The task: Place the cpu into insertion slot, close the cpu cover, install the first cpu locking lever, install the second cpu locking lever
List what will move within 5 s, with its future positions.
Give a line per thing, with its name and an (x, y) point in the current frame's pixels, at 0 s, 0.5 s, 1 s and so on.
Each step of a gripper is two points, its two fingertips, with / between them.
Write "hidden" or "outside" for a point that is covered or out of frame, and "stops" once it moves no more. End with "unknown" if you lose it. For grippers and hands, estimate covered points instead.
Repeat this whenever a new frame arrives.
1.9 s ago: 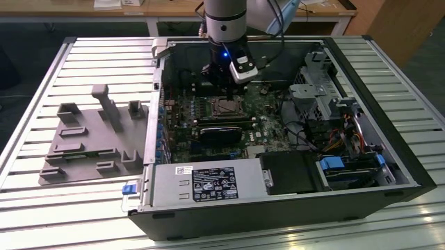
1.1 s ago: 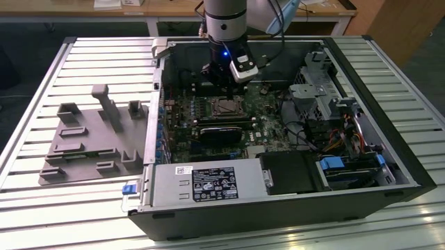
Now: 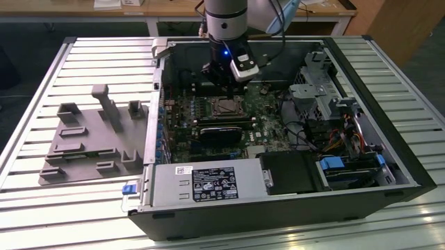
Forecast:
gripper: (231, 100)/(230, 100) (231, 101)/(231, 101) (232, 103)/(231, 103) (232, 106)/(232, 106) (232, 108)/(232, 108) (231, 111)/(231, 111) (230, 112)/(229, 112) (228, 113)/(227, 113) stops

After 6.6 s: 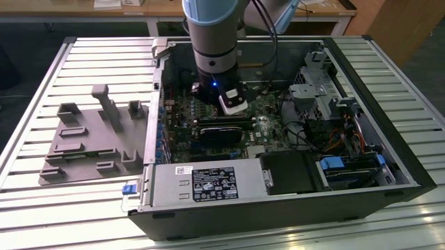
gripper: (221, 114)/(221, 114) (221, 115)/(221, 115) (221, 115)/(221, 115) (219, 116)/(219, 116) (217, 117)/(216, 117) (214, 117)/(214, 117) stops

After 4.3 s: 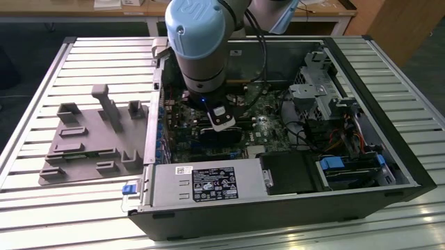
gripper: (212, 116)/(212, 116) (211, 116)/(211, 116) (211, 117)/(211, 117) (211, 117)/(211, 117) (211, 116)/(211, 116) (211, 114)/(211, 114) (211, 112)/(211, 112) (212, 113)/(212, 113) (214, 115)/(214, 115) (219, 114)/(219, 114) (223, 110)/(223, 110)

